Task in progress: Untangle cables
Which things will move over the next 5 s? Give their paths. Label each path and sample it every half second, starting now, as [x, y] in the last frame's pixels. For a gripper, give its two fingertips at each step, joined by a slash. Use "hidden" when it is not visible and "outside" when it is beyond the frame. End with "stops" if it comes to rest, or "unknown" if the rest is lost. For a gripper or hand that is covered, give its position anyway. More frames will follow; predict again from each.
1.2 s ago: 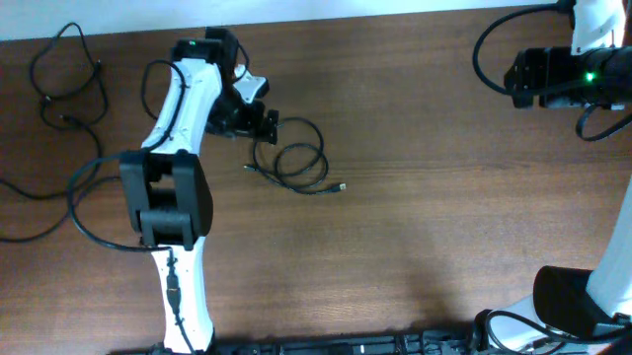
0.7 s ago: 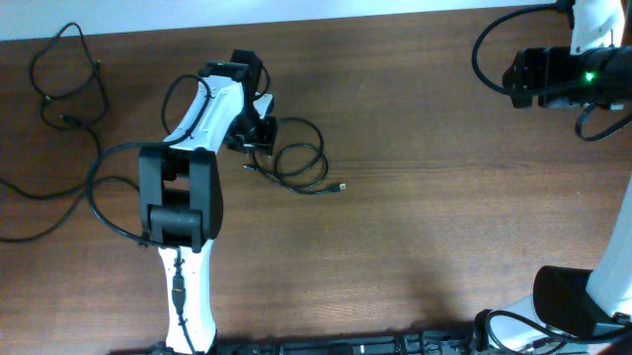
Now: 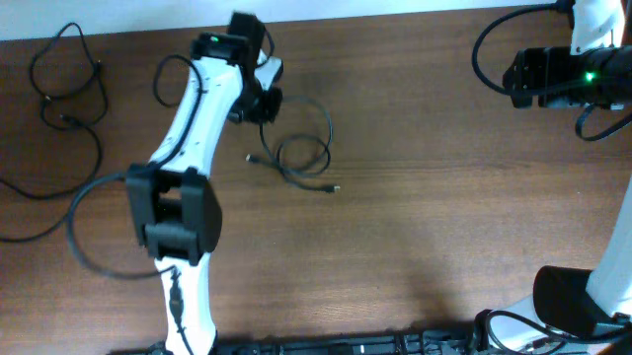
short coiled black USB cable: [296, 151] [224, 129] [97, 197] [38, 264] [39, 277] stops
robot's left gripper: [268, 119]/[268, 119] [196, 68]/[196, 68] [5, 174]/[5, 174] outside outside/[15, 219] [171, 138]/[224, 140] [184, 137]/[237, 142] [178, 127]/[234, 133] [180, 155]/[238, 166] [181, 196]/[235, 201] [182, 207]/[235, 211]

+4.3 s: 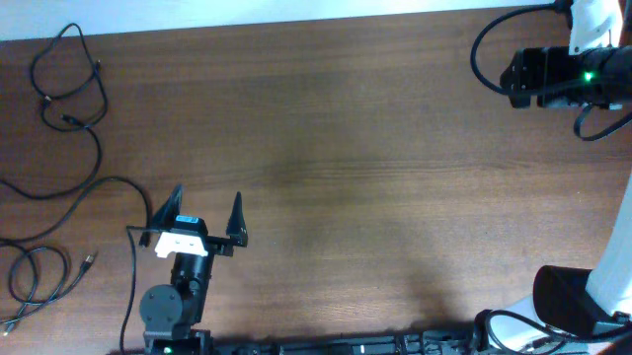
robot's left gripper: [183, 184]/[238, 193] [182, 207]/[235, 211] [182, 208]/[234, 211] [165, 210]/[218, 208] stops
robot's right gripper: [502, 80]/[564, 78] [502, 80]/[564, 78] [502, 80]/[564, 78] [502, 80]/[564, 78] [502, 80]/[564, 78] [491, 65]/[550, 58] [464, 134]/[522, 117] [444, 181]/[499, 165] [447, 194]/[500, 187] [453, 191]/[506, 189] [453, 191]/[506, 189]

